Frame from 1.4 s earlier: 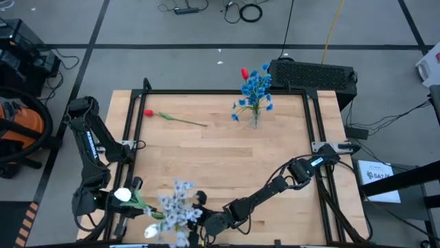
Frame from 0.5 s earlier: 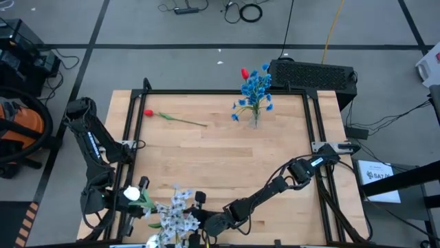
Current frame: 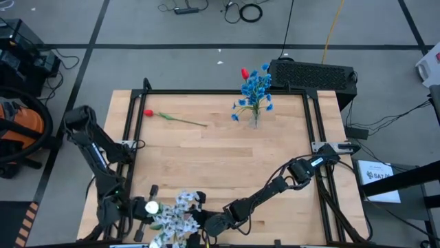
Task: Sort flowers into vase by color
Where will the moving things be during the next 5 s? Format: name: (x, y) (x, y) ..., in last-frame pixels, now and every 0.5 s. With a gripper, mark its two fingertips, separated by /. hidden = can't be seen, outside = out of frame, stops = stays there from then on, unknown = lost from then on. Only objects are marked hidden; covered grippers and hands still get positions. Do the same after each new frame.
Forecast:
white tulip: (159, 217) (157, 221) (156, 224) (155, 227) stops
robot's left gripper: (171, 220)/(171, 220) (175, 221)/(175, 221) (174, 217)/(172, 224) (164, 218)/(161, 226) (159, 222)/(155, 229) (159, 218)/(157, 225) (156, 197)/(157, 203) (162, 184)/(163, 187) (175, 167)/(175, 170) (179, 157)/(179, 160) (180, 132)/(181, 133)
robot's right gripper: (175, 218)/(176, 212) (175, 218)/(176, 213) (175, 219)/(176, 213) (175, 222)/(176, 212) (178, 220)/(180, 208) (195, 221)/(197, 209) (237, 221)/(239, 217) (240, 206)/(240, 206) (222, 170)/(222, 170) (205, 145)/(205, 145) (222, 150)/(222, 150)

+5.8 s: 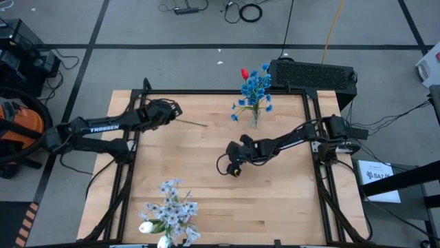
robot's left gripper: (174, 114)/(175, 113) (168, 113)/(173, 110) (162, 121)/(166, 116) (164, 117)/(167, 112) (163, 117)/(165, 112) (163, 122)/(167, 119) (165, 119)/(167, 117) (157, 113)/(158, 110) (155, 114)/(156, 111) (157, 113)/(158, 110) (158, 114)/(159, 113)

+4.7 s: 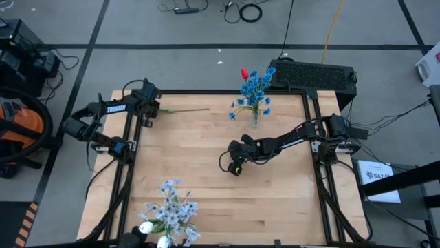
red tulip: (175, 112) (173, 118) (181, 117) (189, 116) (198, 118) (203, 126) (205, 131) (208, 135) stops
robot's left gripper: (158, 114)/(159, 111) (158, 114)/(159, 114) (167, 96)/(167, 96) (181, 92)/(181, 92) (196, 105)/(196, 105) (204, 119)/(204, 119) (204, 122)/(204, 122) (207, 126)/(207, 126) stops
robot's right gripper: (230, 156)/(230, 156) (230, 157)/(230, 157) (230, 159)/(230, 159) (234, 163)/(234, 163) (238, 166)/(238, 166) (233, 151)/(233, 151) (226, 137)/(226, 137) (215, 141)/(218, 134) (212, 140)/(215, 133) (212, 138)/(215, 131) (212, 136)/(213, 135)

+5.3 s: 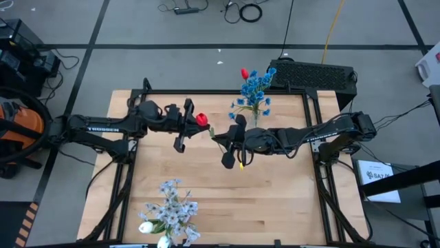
red tulip: (212, 136) (229, 130) (250, 130) (273, 135) (275, 134) (283, 130) (286, 118) (284, 105) (282, 94) (274, 93) (267, 96)
robot's left gripper: (209, 125)/(209, 127) (198, 111)/(197, 117) (189, 114)/(189, 119) (189, 118)/(189, 123) (189, 116)/(189, 120) (189, 116)/(189, 120) (190, 115)/(190, 119) (190, 112)/(191, 116) stops
robot's right gripper: (213, 136)/(213, 136) (218, 135)/(218, 135) (253, 135)/(253, 135) (273, 133)/(273, 133) (266, 139)/(266, 139) (281, 130)/(281, 130) (276, 123)/(276, 123) (279, 105)/(279, 105) (277, 92)/(277, 92) (273, 92)/(273, 92) (266, 95)/(266, 95)

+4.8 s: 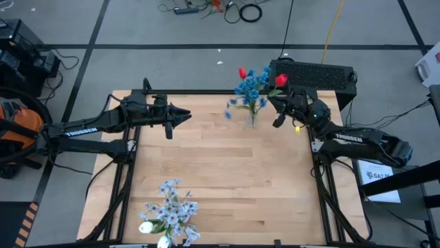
red tulip: (269, 95) (265, 97) (259, 101) (262, 102) stops
robot's left gripper: (190, 111)/(191, 115) (190, 111)/(191, 114) (191, 111)/(193, 115) (192, 111)/(193, 115) (192, 111)/(193, 115) (190, 111)/(191, 116) (189, 126)/(189, 131) (181, 144)/(180, 149) (172, 147)/(170, 151) (168, 144)/(167, 149) (172, 145)/(171, 150)
robot's right gripper: (268, 95)/(268, 95) (263, 97)/(263, 97) (258, 103)/(258, 102) (258, 103)/(259, 101) (261, 107)/(265, 101) (267, 117)/(269, 111) (258, 135)/(258, 135) (249, 147)/(249, 147) (249, 145)/(249, 145) (249, 142)/(249, 142) (250, 146)/(250, 146)

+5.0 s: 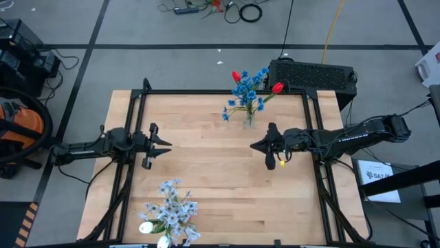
robot's left gripper: (172, 145)/(171, 150) (172, 135)/(172, 140) (172, 135)/(172, 140) (172, 135)/(172, 140) (172, 137)/(172, 141) (172, 146)/(172, 150) stops
robot's right gripper: (250, 146)/(250, 146) (252, 152)/(252, 152) (253, 155)/(253, 155) (253, 155)/(253, 155) (253, 151)/(253, 151) (253, 151)/(253, 151) (259, 150)/(259, 150) (267, 151)/(267, 151) (273, 150)/(273, 150) stops

